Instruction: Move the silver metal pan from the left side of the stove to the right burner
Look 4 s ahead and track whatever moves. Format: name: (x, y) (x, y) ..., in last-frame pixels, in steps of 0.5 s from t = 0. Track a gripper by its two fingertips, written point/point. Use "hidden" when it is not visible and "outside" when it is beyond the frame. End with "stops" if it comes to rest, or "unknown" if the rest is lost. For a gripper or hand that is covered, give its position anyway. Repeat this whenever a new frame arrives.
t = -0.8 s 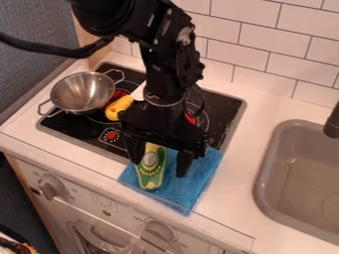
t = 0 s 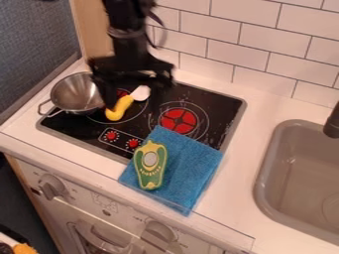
silver metal pan: (83, 94) (78, 93) (74, 91) (95, 86) (116, 81) (154, 90) (189, 100) (197, 101) (199, 100)
yellow-handled toy knife: (127, 102) (120, 99) (113, 96) stops
black robot gripper: (111, 108)/(154, 112) (102, 103)/(134, 108) (93, 98)/(114, 103) (115, 92)/(132, 97) (138, 87)/(150, 91) (177, 96)/(186, 99) (209, 110)/(219, 115) (208, 111)/(230, 118) (202, 92)/(243, 101)

